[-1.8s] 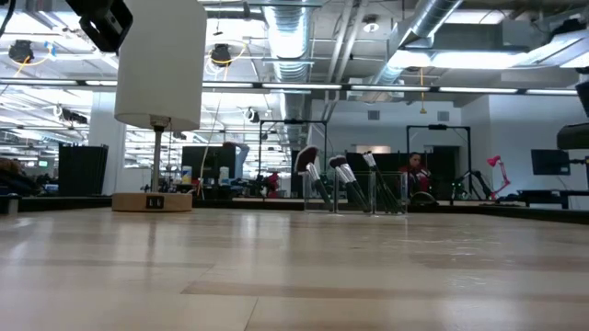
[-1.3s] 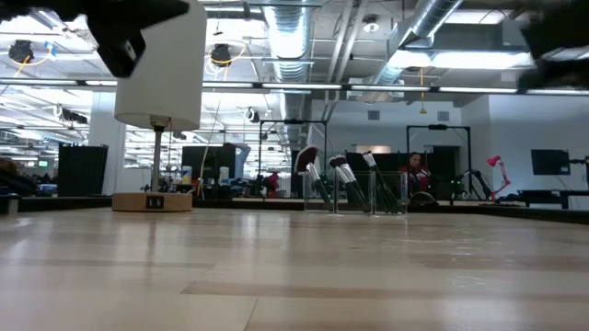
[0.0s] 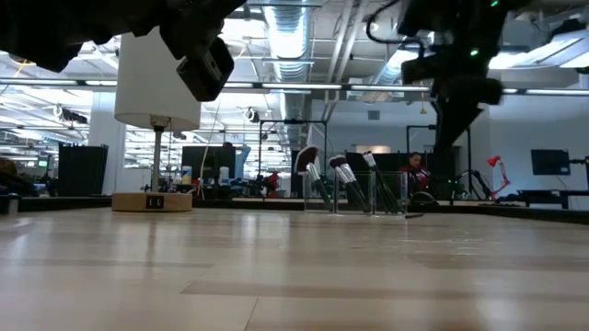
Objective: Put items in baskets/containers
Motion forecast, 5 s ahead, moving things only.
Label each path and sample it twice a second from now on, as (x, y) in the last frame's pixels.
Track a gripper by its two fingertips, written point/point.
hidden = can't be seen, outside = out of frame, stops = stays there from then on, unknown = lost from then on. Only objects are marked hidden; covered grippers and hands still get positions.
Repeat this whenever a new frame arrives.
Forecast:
small thin black makeup brush: (414, 216) (413, 216) (413, 216) (415, 216) (417, 216) (420, 216) (428, 216) (432, 215) (426, 213) (453, 217) (478, 218)
robot's right gripper: (441, 153)/(439, 152) (427, 160)/(433, 162) (419, 196)/(426, 197) (416, 202)/(424, 203) (414, 207)/(422, 209) (420, 217)/(428, 218) (431, 217)/(432, 217) (431, 217)/(432, 217) (418, 210)/(418, 210) (435, 212)/(435, 212) (469, 193)/(483, 192)

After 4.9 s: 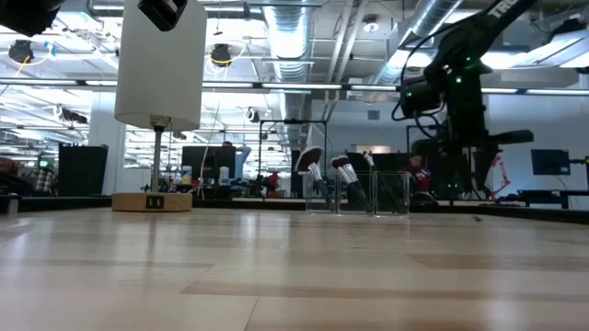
small thin black makeup brush: (477, 218) (485, 219) (478, 218) (481, 218) (484, 219) (471, 204) (442, 169) (399, 133) (383, 146) (385, 169) (386, 182)
robot's right gripper: (469, 192)/(477, 192) (475, 211)/(494, 211) (468, 217)/(482, 218) (478, 218)/(486, 219) (485, 226)/(487, 226) (480, 220)/(481, 221) (450, 181)/(452, 181) (387, 103)/(388, 104) (375, 146)/(377, 146) (375, 152)/(379, 153) (395, 123)/(399, 126)

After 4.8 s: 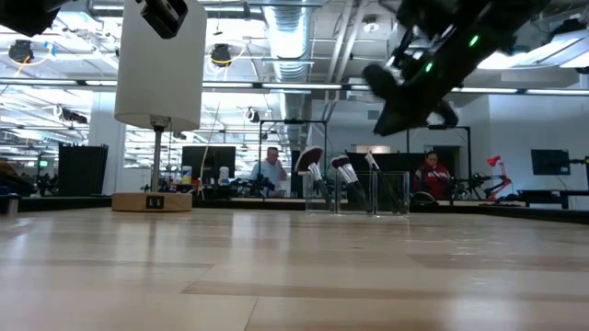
robot's right gripper: (375, 135)/(379, 137) (434, 124)/(441, 130) (583, 112)/outside (584, 107)/outside outside outside outside outside outside outside outside

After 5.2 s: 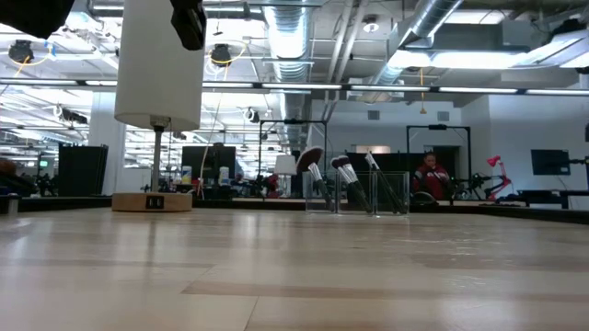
black makeup brush with dark bristles: hidden hidden (569, 201) (491, 191) (477, 178) (469, 139) (447, 91) (417, 76) (409, 65) (386, 56) (377, 54)
robot's left gripper: outside outside outside outside (287, 60)/(286, 27) (364, 96)/(367, 50) (369, 71)/(371, 18) (378, 54)/(383, 2) (375, 68)/(379, 23) (377, 74)/(384, 26) (384, 57)/(386, 46)
robot's right gripper: outside outside outside (520, 199)/(515, 198) (496, 184)/(491, 183) (515, 155)/(510, 154) (457, 94)/(452, 93) (427, 80)/(423, 79) (438, 75)/(433, 74) (408, 68)/(404, 66) (398, 65)/(394, 63)

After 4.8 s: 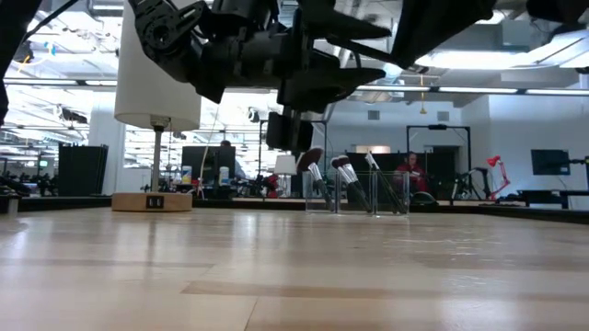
black makeup brush with dark bristles: (377, 54) (377, 52) (381, 26) (382, 6) (379, 1) (377, 0) (376, 1) (389, 4) (382, 65) (363, 109) (371, 116)
robot's left gripper: (382, 70)/(387, 32) (386, 56)/(387, 52) (400, 56)/(401, 53) outside outside outside outside outside (269, 12)/outside (263, 13)/outside (263, 14)/outside
robot's right gripper: (399, 67)/(396, 65) (401, 66)/(394, 63) outside outside outside outside outside outside (363, 51)/(364, 51) (346, 90)/(347, 90) (354, 99)/(355, 99)

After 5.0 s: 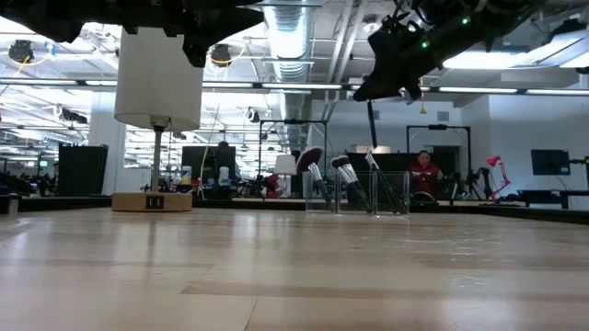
black makeup brush with dark bristles: (371, 116) (377, 124) (378, 125) (387, 138) (387, 180) stops
robot's left gripper: (263, 14)/outside (263, 13)/outside (263, 13)/outside (263, 14)/outside (263, 15)/outside (263, 15)/outside (263, 16)/outside (261, 2)/outside (264, 2)/outside outside outside
robot's right gripper: (354, 99)/(355, 99) (361, 112)/(361, 113) (363, 114)/(364, 115) (372, 132)/(373, 132) (374, 134)/(374, 134) (372, 133)/(372, 133) (369, 139)/(369, 139) (360, 77)/(360, 77) (375, 29)/(375, 29) (368, 36)/(368, 36) (407, 50)/(407, 50)

